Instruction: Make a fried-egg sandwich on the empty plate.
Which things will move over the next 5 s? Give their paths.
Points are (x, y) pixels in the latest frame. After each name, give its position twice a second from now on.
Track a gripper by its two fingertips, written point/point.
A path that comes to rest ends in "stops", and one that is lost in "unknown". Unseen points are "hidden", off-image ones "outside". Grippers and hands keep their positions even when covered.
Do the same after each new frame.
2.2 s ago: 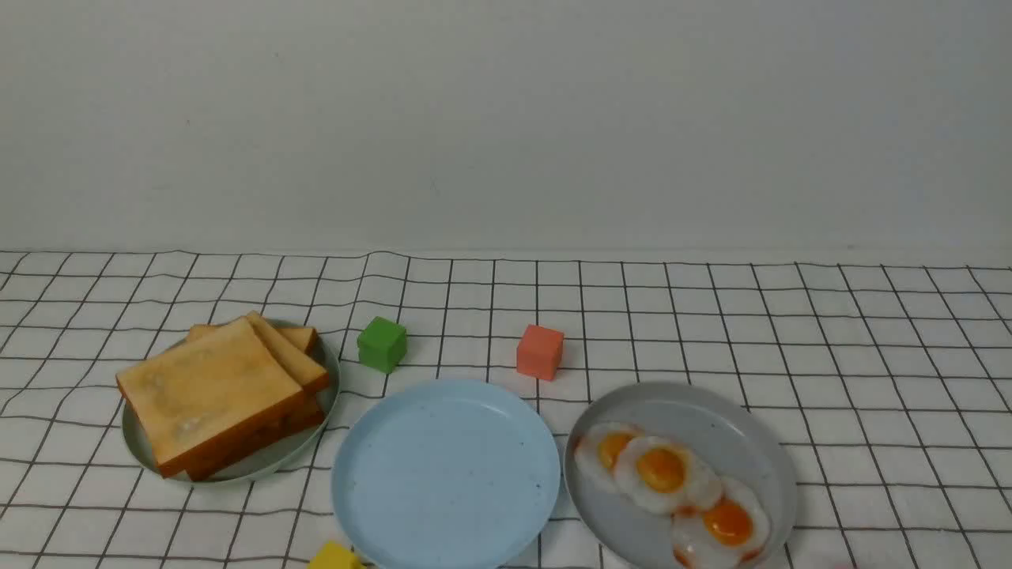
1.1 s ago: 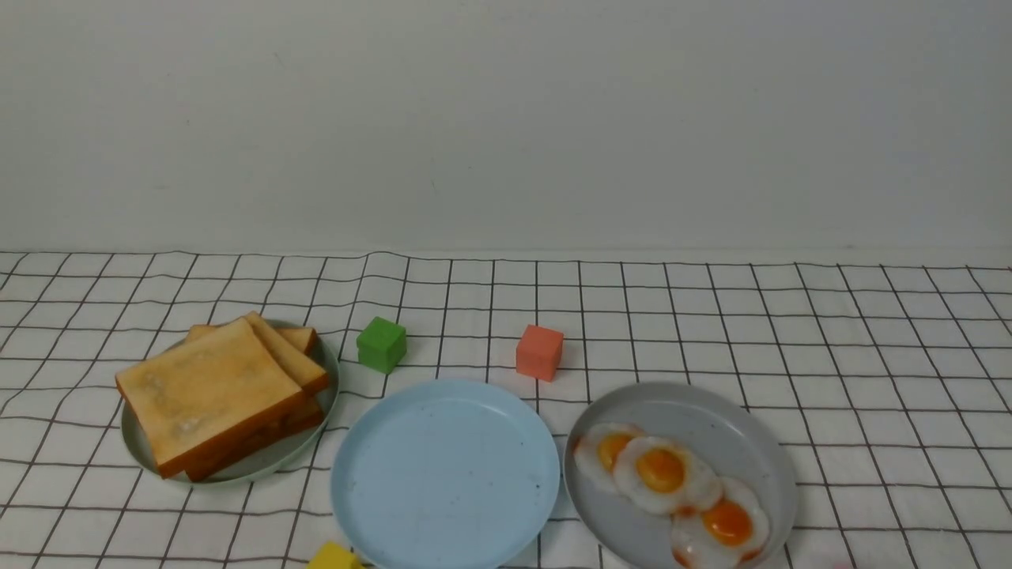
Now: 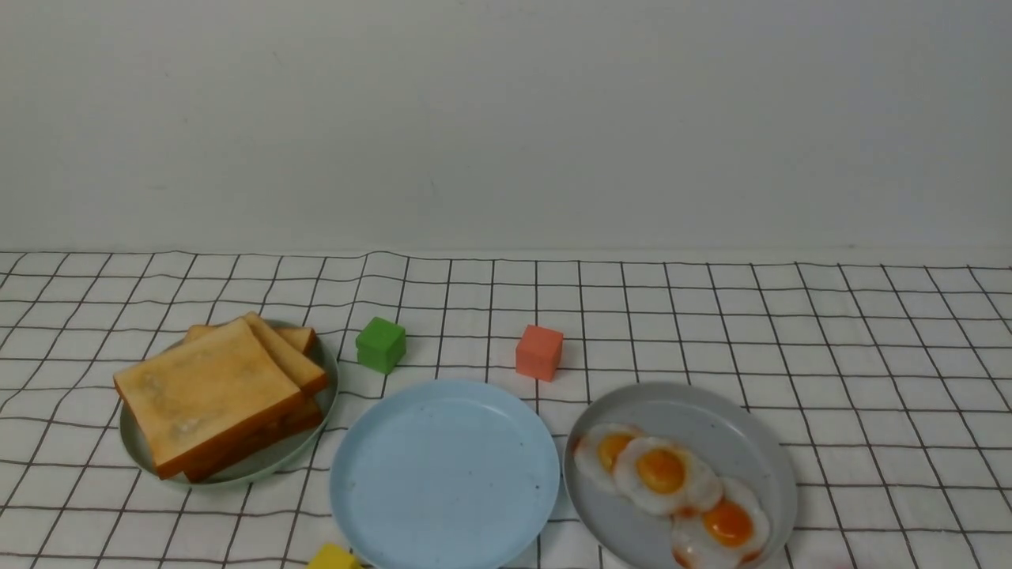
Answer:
toast slice: (209, 394) (209, 394) (209, 394) (209, 394) (209, 394) (209, 394) (208, 382) (206, 354) (296, 366) (437, 431) (445, 467)
robot's left gripper: outside outside outside (47, 390)/(84, 365) (104, 413)/(156, 371) (117, 410)/(166, 369) (139, 411)/(167, 386) (143, 396)/(162, 383) (214, 299)/(225, 294) (395, 404)/(406, 401) (363, 406)/(408, 398)
robot's right gripper: outside outside outside (777, 435)/(807, 420) (778, 444)/(808, 427) (785, 462)/(814, 445) (788, 467)/(818, 449) (792, 475)/(821, 457) (800, 493)/(829, 474) (802, 493)/(831, 474) (813, 483)/(851, 455)

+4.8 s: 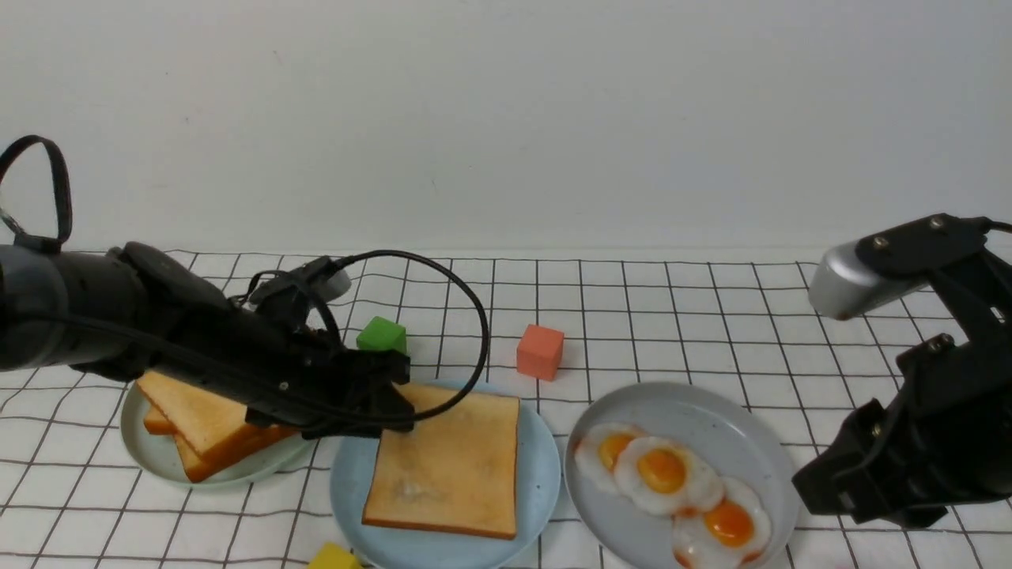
robot's left gripper: (392, 428)/(411, 423) (316, 320)/(381, 322) (420, 515)/(420, 515) (344, 552)/(344, 552) (340, 563)/(340, 563) outside outside outside outside stops
robot's right gripper: (803, 492)/(833, 472) (784, 415)/(823, 382) (704, 429)/(730, 396) (681, 439)/(703, 414) (673, 454)/(690, 431) (677, 451)/(678, 451) (681, 426)/(681, 426) (678, 419)/(683, 412) (666, 439)/(678, 424) (658, 442)/(668, 430) (656, 450)/(665, 438)

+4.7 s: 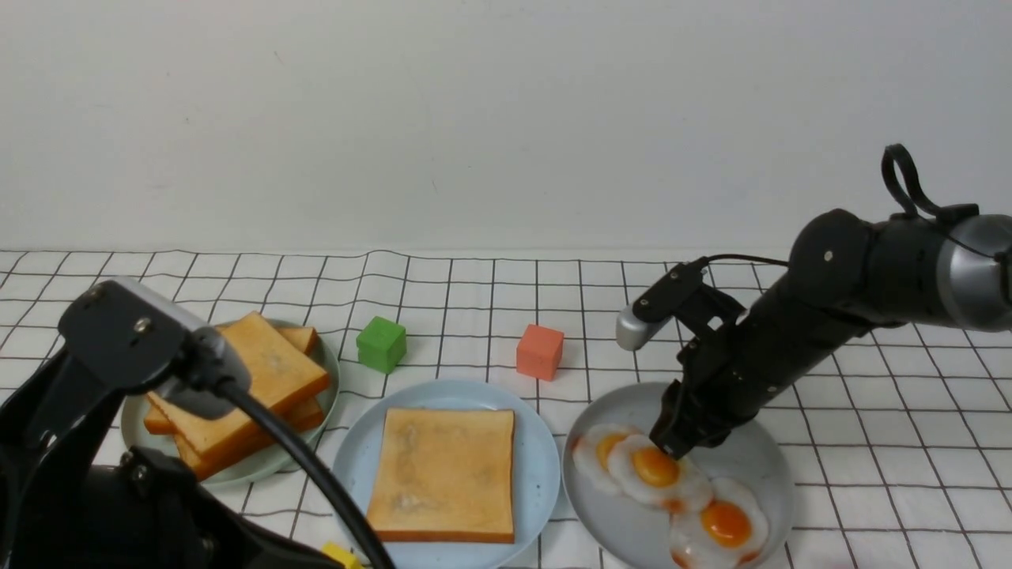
robot's right gripper: (657, 447)/(667, 434) (657, 450)/(664, 440) (659, 444)/(670, 429) (660, 458)/(673, 440) (663, 458)/(668, 452) (667, 456)/(667, 456) (672, 446)/(672, 446) (672, 448)/(677, 442) (653, 476)/(673, 450) (659, 470)/(701, 436) (651, 439)/(679, 422)

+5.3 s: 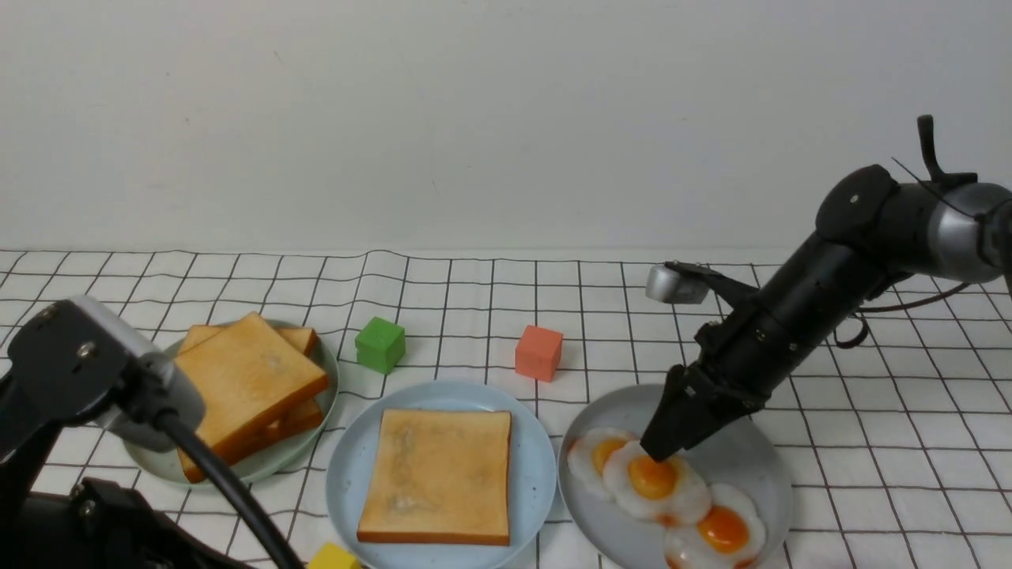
fried egg: (655, 480) (655, 478) (657, 473) (568, 427) (452, 448) (425, 462) stops
robot's left gripper: outside outside outside outside outside outside (92, 417)/(133, 411) (133, 359)/(162, 348) (133, 403)/(171, 360) (152, 423)/(189, 379) (176, 418)/(192, 399)
robot's right gripper: (651, 450)/(676, 439) (653, 456)/(668, 449) (664, 454)/(665, 454) (615, 371)/(616, 371) (421, 405)/(424, 403) (431, 431)/(457, 407) (538, 271)/(584, 220) (748, 440)/(779, 346) (798, 516)/(810, 426) (804, 501)/(804, 501) (804, 513)/(805, 512)

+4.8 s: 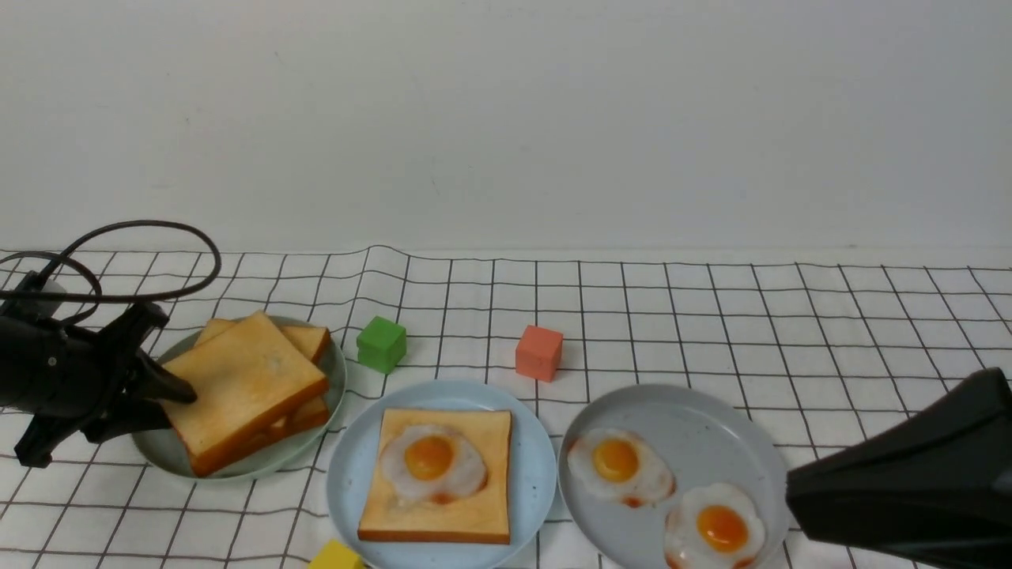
toast slice: (237, 389) (239, 379) (263, 354) (386, 430) (433, 463) stops
robot's left gripper: (173, 417)/(191, 396) (169, 399)/(186, 381) (188, 359)/(207, 346) (327, 391)/(346, 385) (372, 451)/(392, 446) (352, 384)/(414, 366) (290, 373)/(296, 373) outside outside outside outside
robot's right gripper: (802, 501)/(802, 500) (805, 518)/(806, 515) (804, 518)/(805, 513) (803, 514)/(803, 506) (809, 543)/(810, 531) (867, 488)/(873, 475) outside outside outside stops

